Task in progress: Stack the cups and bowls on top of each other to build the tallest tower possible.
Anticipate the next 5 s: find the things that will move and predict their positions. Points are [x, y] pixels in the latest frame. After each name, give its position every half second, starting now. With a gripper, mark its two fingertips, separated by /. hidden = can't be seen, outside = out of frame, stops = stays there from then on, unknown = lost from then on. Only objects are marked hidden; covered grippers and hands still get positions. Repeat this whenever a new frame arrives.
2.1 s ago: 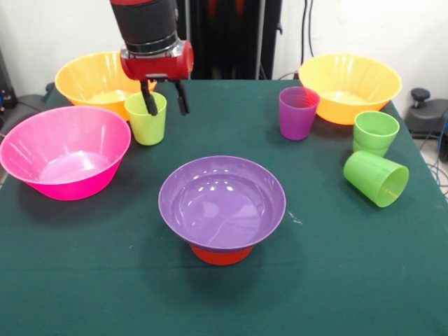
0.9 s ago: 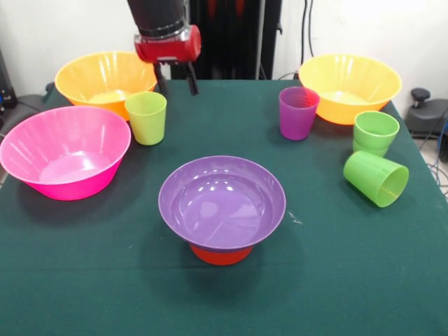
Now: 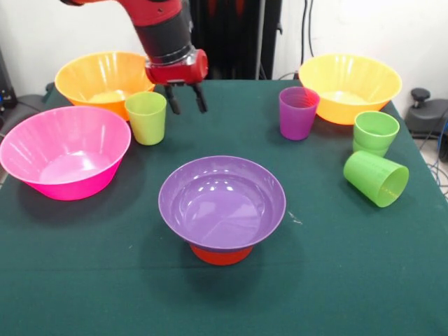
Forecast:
lime green cup: [146, 118] [134, 118] [145, 117] stops
gripper: [204, 112]/[184, 113] [168, 94]/[148, 93] [150, 79]/[129, 78] [163, 96]/[141, 94] [180, 112]/[159, 112] [177, 116]/[157, 116] [173, 115]/[153, 115] [172, 115]/[151, 114] [175, 117]/[154, 116] [175, 114]/[154, 113] [170, 101]/[149, 100]

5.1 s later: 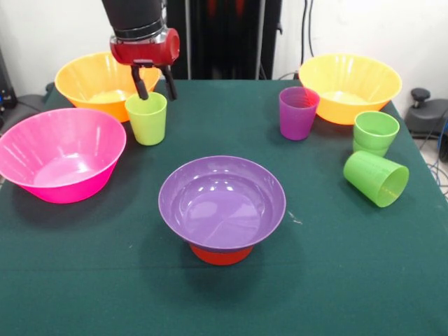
gripper: [171, 99]/[150, 98] [185, 103]/[165, 103] [202, 108]/[182, 108] [203, 105]/[183, 106] [179, 78]/[159, 77] [166, 99]/[146, 98] [183, 120]/[162, 120] [179, 121]/[158, 120] [171, 121]/[150, 120] [171, 113]/[150, 112] [181, 70]/[158, 70]

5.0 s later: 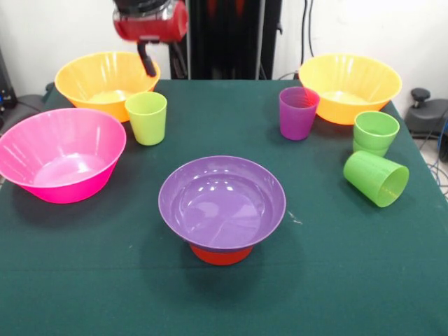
lime green cup: [146, 118] [146, 118] [146, 118] [151, 117] [161, 112] [163, 109] [154, 114] [145, 116] [144, 117] [149, 115] [154, 110]
gripper: [181, 70]/[158, 70] [179, 61]/[158, 61] [181, 89]/[161, 88] [195, 98]/[177, 98] [203, 100]/[184, 100] [195, 99]/[177, 99] [160, 84]/[142, 83] [143, 73]/[125, 71] [159, 88]/[141, 86] [180, 103]/[163, 102] [187, 105]/[170, 105]

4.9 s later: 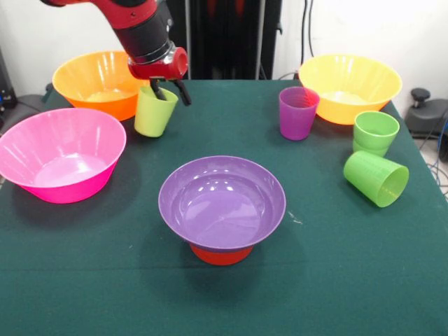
lime green cup: [155, 111] [153, 106] [154, 107] [161, 112] [196, 126] [228, 115] [253, 89] [235, 99] [183, 129] [137, 159] [141, 156]
gripper: [186, 105]/[169, 104] [180, 106]/[176, 106] [178, 106]/[177, 106] [186, 106]/[185, 106] [210, 112]/[210, 112] [241, 103]/[241, 103] [267, 75]/[267, 75] [260, 83]/[260, 83] [194, 142]/[194, 142] [155, 165]/[155, 165] [153, 158]/[153, 158]

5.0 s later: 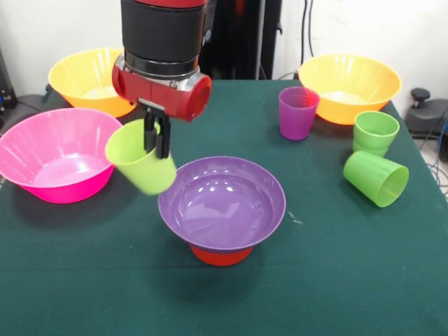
lime green cup: [141, 156] [158, 127] [170, 134] [184, 138] [207, 142] [213, 156] [204, 167] [202, 173] [203, 179] [205, 190] [207, 193]
gripper: [154, 157]/[154, 157] [173, 128]/[173, 128] [188, 132]/[188, 132] [203, 135]/[203, 135] [227, 139]/[227, 139] [234, 153]/[234, 153] [220, 164]/[220, 164] [220, 167]/[220, 167] [220, 175]/[220, 175] [221, 187]/[221, 187] [223, 190]/[223, 190]

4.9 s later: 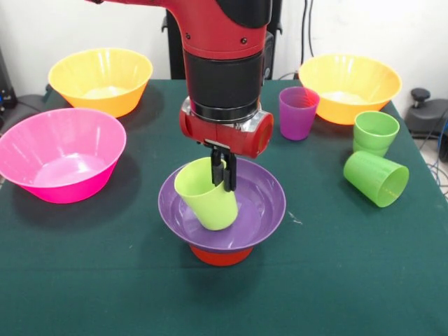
lime green cup: [206, 192] [207, 193] [207, 193] [213, 194] [219, 196] stops
gripper: [222, 189]/[222, 189] [223, 190]/[223, 190] [224, 191]/[224, 191] [225, 191]/[223, 190] [238, 196]/[212, 186] [240, 197]/[213, 187] [251, 184]/[224, 174] [260, 121]/[232, 112] [207, 77]/[183, 69] [109, 73]/[95, 64] [83, 118]/[72, 109]

